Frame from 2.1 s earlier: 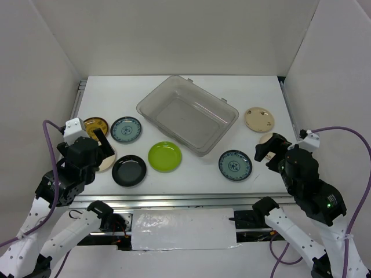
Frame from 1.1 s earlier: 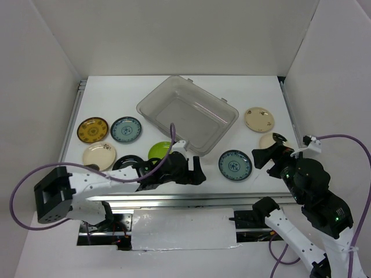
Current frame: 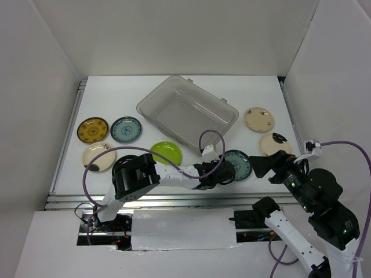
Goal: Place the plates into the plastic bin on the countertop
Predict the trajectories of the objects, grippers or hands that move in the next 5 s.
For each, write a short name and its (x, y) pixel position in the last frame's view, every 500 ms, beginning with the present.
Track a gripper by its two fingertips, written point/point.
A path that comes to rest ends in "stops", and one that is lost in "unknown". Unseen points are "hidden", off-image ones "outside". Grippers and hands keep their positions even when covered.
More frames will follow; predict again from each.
blue patterned plate: (235, 165) (238, 167) (238, 167) (223, 146) (182, 91) (183, 108) stops
robot's left gripper: (220, 174)/(230, 170) (221, 172)/(224, 171) (220, 171)/(222, 171) (218, 158)/(220, 158) (167, 95)/(169, 94) (167, 106)/(174, 102) (162, 103)/(182, 97) (104, 146)/(126, 139) (99, 153)/(122, 147) (97, 155)/(119, 148) (92, 157)/(115, 151)
robot's right gripper: (249, 154)/(266, 157) (250, 155)/(266, 157) (252, 154)/(269, 157) (259, 153)/(275, 156) (246, 146)/(263, 150) (244, 144)/(261, 148) (218, 150)/(231, 153) (183, 165)/(194, 173) (172, 161)/(176, 167) (175, 163)/(176, 165) (178, 175)/(178, 175)

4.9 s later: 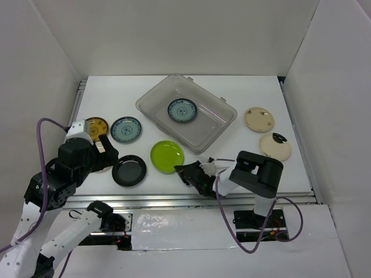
green plate: (167, 156) (157, 172) (179, 97) (184, 107) (183, 109) stops
black plate: (129, 171) (129, 171) (129, 171) (129, 171) (129, 171) (129, 171) (129, 171) (132, 164) (167, 110) (183, 104) (184, 108)
robot's left gripper: (95, 156)/(118, 150) (88, 157)/(111, 150) (97, 156)/(120, 150) (99, 160)/(121, 153) (107, 171)/(125, 159) (113, 186)/(127, 170) (105, 159)/(125, 148) (100, 161)/(122, 152) (98, 161)/(119, 151) (109, 158)/(127, 146) (102, 164)/(115, 148)
robot's right gripper: (177, 166)/(177, 166) (173, 180)/(173, 180) (197, 100)/(197, 100) (198, 109)/(198, 109) (189, 102)/(204, 109) (159, 136)/(174, 132) (144, 166)/(157, 168) (145, 165)/(145, 165) (173, 122)/(173, 122) (200, 103)/(200, 103) (190, 97)/(205, 105)

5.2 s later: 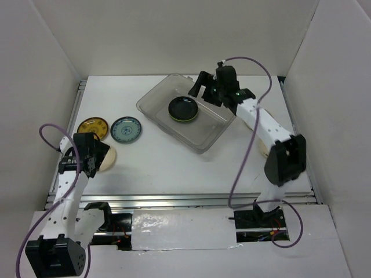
cream plate with dark patch: (99, 157) (99, 157) (101, 154) (101, 146) (136, 120) (176, 105) (182, 107) stops
cream plate with dark patch: (275, 147) (275, 147) (275, 147) (275, 147) hidden (275, 147) (275, 147) (275, 147) (275, 147) (275, 145) (273, 136)
robot's left gripper: (95, 168)/(105, 149) (97, 172)/(102, 153) (98, 167)/(100, 156) (98, 163)/(98, 161) (113, 128)/(114, 126) (169, 97)/(171, 96) (162, 109)/(177, 101) (146, 101)/(165, 96) (121, 141)/(142, 140) (123, 146)/(142, 144) (121, 144)/(139, 142)
robot's right gripper: (190, 93)/(206, 100) (185, 139)/(197, 138) (195, 141)/(205, 139) (204, 140)/(214, 137) (210, 137)/(221, 136) (234, 128)/(247, 135) (240, 130)/(253, 137) (257, 138)/(265, 155) (271, 152)/(269, 170) (273, 146)/(269, 160) (269, 154)/(269, 154)

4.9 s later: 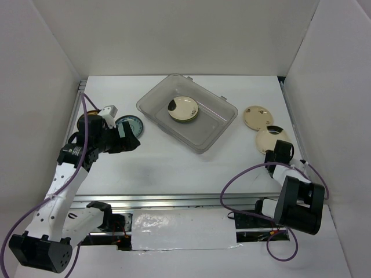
cream plate with dark patch: (272, 140) (276, 125) (191, 93) (185, 101) (183, 107) stops
beige plate with small motifs: (258, 118) (257, 117) hidden hidden (257, 117) (257, 117) (257, 106) (256, 74) (189, 101) (184, 105) (183, 106)
robot's left gripper: (121, 144)/(140, 142) (118, 145)/(137, 142) (107, 144)/(127, 138) (108, 145)/(127, 139) (106, 145)/(125, 138) (105, 144)/(125, 138) (105, 144)/(125, 138) (98, 147)/(118, 138) (101, 151)/(118, 139) (104, 155)/(119, 141) (113, 150)/(124, 137)
robot's right gripper: (269, 154)/(269, 155) (274, 142)/(274, 142) (206, 102)/(206, 102) (189, 103)/(200, 113) (259, 100)/(266, 117) (266, 118)/(268, 133) (262, 123)/(262, 123) (270, 92)/(270, 92) (198, 106)/(198, 106) (191, 100)/(203, 111) (191, 109)/(204, 114)

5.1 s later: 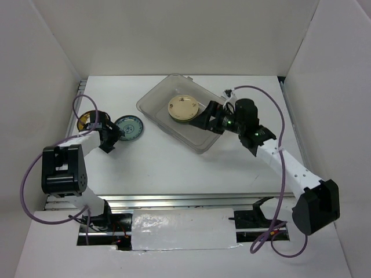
blue patterned plate: (128, 128) (127, 129) (134, 112) (156, 96) (180, 107) (183, 106) stops
yellow patterned plate: (92, 123) (92, 123) (92, 123) (92, 123) (92, 123) (92, 123) (93, 122) (96, 120) (114, 105) (163, 83) (181, 104)
robot's left gripper: (114, 147)/(123, 135) (117, 138)/(119, 135) (109, 134)/(109, 134) (159, 92)/(159, 92) (159, 106)/(174, 98) (86, 131)/(93, 113) (90, 145)/(91, 128) (94, 133)/(93, 132) (91, 112)/(91, 112) (159, 95)/(159, 94) (161, 100)/(176, 91)
robot's right gripper: (191, 121)/(202, 125) (198, 133)/(208, 134) (208, 137)/(218, 136) (216, 135)/(226, 136) (221, 138)/(232, 139) (217, 143)/(226, 144) (208, 156)/(213, 153) (208, 157)/(213, 154) (212, 153)/(219, 149) (222, 145)/(233, 146) (224, 147)/(236, 148)

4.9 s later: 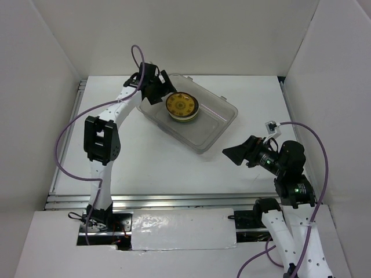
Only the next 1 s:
robot's left gripper: (162, 100)/(176, 91) (114, 107)/(137, 100) (74, 147)/(99, 137)
robot's right gripper: (224, 148)/(235, 149) (237, 125)/(256, 130) (258, 137)/(281, 140)

